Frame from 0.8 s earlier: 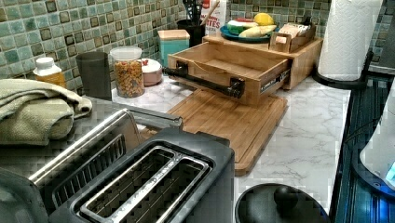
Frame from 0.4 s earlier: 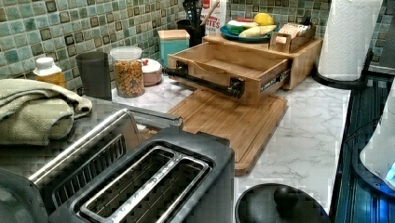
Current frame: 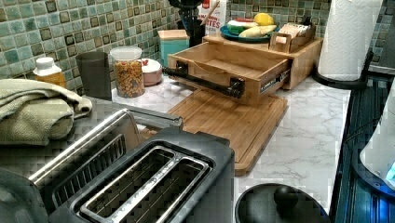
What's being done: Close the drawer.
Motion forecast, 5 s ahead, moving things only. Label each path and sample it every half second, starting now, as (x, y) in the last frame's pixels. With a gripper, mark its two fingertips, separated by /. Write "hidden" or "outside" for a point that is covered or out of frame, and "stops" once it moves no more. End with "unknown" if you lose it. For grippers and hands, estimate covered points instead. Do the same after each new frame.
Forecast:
wooden drawer with black handle: (226, 72) (226, 72) (226, 72) (226, 72) (226, 72) (231, 70) (240, 66) (247, 62) (251, 60) (255, 58) (256, 58)
black robot gripper: (191, 46)/(194, 46) (184, 74)/(187, 73) (183, 96)/(186, 95) (187, 98)/(190, 98) (184, 90)/(187, 90) (188, 82)/(192, 82) (202, 77)/(206, 77) (215, 72)/(218, 72) (221, 69)/(224, 69) (228, 65)/(231, 65) (229, 65)/(232, 65)

